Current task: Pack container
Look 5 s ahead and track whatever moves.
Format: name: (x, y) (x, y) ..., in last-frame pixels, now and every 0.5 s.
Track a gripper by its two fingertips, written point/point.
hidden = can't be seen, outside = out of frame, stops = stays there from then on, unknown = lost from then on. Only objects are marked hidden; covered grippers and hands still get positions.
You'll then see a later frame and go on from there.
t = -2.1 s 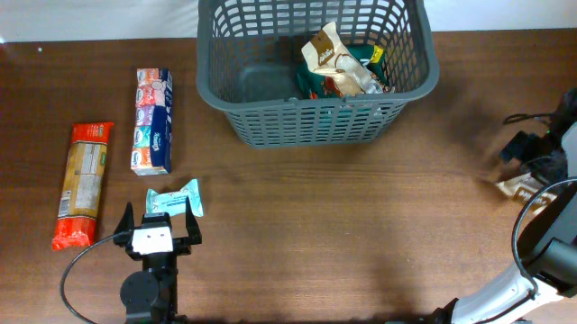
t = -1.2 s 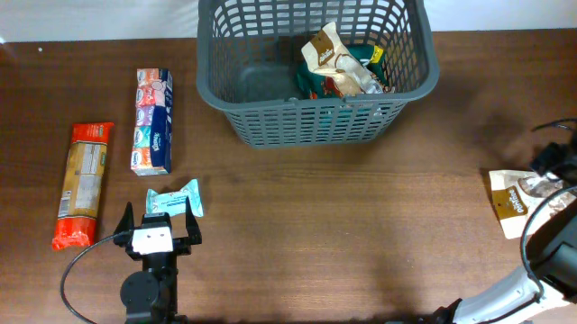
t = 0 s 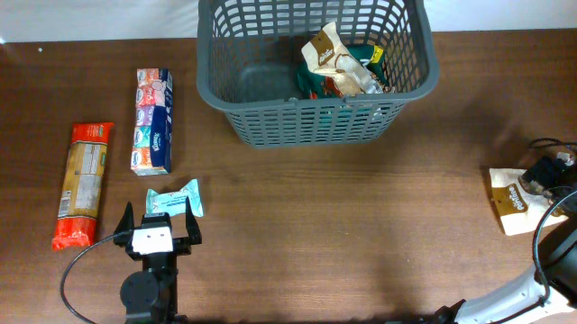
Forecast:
beige and brown snack pouch: (536, 195) (531, 190) (530, 186) (532, 183) (523, 142) (508, 51) (414, 10) (342, 26) (349, 55) (354, 59) (357, 59)
robot's right gripper: (531, 183)/(568, 212) (525, 179)/(560, 209) (528, 187)/(534, 192) (531, 188)/(531, 188) (521, 148)/(521, 148) (537, 25)/(537, 25) outside (356, 9)/(356, 9) (357, 48)/(357, 48) (345, 61)/(386, 56) (346, 42)/(389, 35)

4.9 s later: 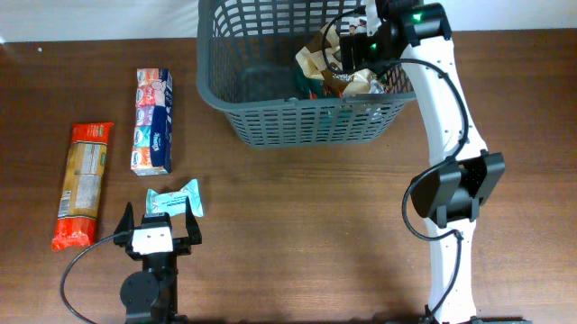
robot's left gripper: (134, 204)/(183, 199) (134, 204)/(183, 199) (134, 204)/(183, 199) (134, 204)/(183, 199) (134, 204)/(183, 199) (133, 204)/(183, 198) (122, 198)/(176, 192) (67, 119)/(140, 122) (106, 102)/(161, 111) (87, 92)/(141, 98) (96, 113)/(144, 109)
robot's right gripper: (345, 57)/(386, 51) outside outside outside outside outside stops

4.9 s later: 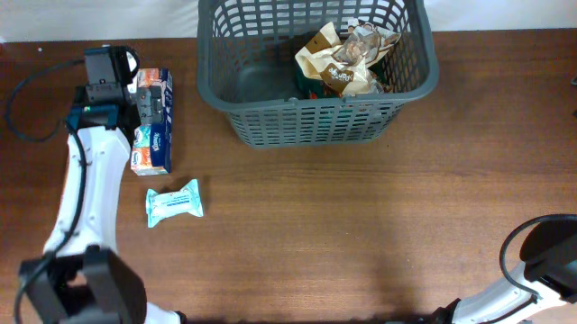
colourful tissue multipack: (152, 121) (152, 121) (152, 121) (152, 121) (152, 121) (151, 118) (159, 93) (170, 63) (181, 33) (224, 21) (259, 22)
robot's left gripper: (96, 105)/(146, 103) (111, 128)/(155, 120) (129, 145)/(169, 138) (129, 149)/(170, 142) (135, 158)/(174, 152) (152, 154)/(158, 153) (151, 150)/(157, 149) (128, 107)/(136, 105) (151, 48)/(161, 48) (216, 5)/(227, 8) (257, 39)/(265, 41)

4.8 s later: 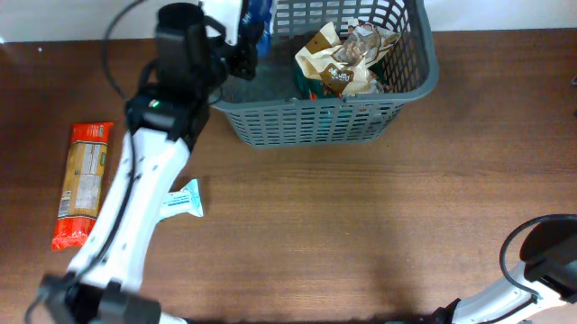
colourful tissue multipack: (254, 16) (266, 30) (277, 45) (286, 62) stops
robot's left gripper: (246, 22)/(255, 25) (260, 54)/(268, 56) (259, 69)/(266, 71) (242, 59)/(282, 69) (231, 22)/(274, 32) (143, 4)/(200, 6) outside/(72, 72) (2, 169)/(63, 148) (29, 182)/(81, 167) (35, 173)/(83, 161) (58, 179)/(99, 168)

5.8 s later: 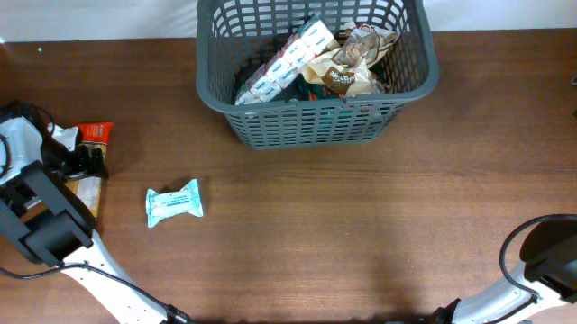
orange spaghetti packet: (83, 185) (96, 155) (111, 101) (151, 7) (173, 1) hidden (272, 1) (271, 7) (258, 43) (258, 48) (261, 56)
robot's left gripper: (72, 186)/(108, 176) (86, 179)/(89, 178) (113, 93)/(117, 92) outside outside outside outside outside (263, 24)/(267, 25) (260, 26)/(264, 28) (264, 41)/(268, 42)

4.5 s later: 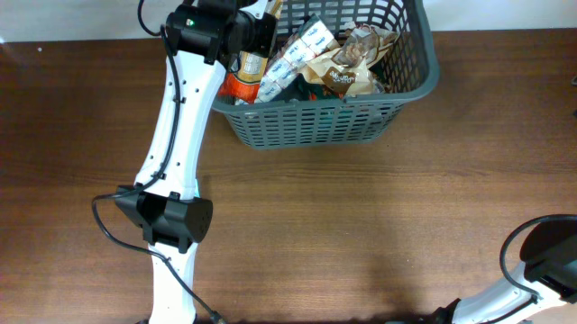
orange spaghetti packet: (258, 48) (261, 56) (267, 64) (272, 73) stops
robot's left gripper: (260, 26)/(264, 28) (264, 41)/(268, 42) (253, 37)/(282, 47) outside (77, 31)/(146, 25) (56, 62)/(130, 52) (105, 142)/(162, 132) (127, 205)/(173, 191) (146, 205)/(188, 189) (156, 209)/(188, 180) (160, 203)/(168, 163)

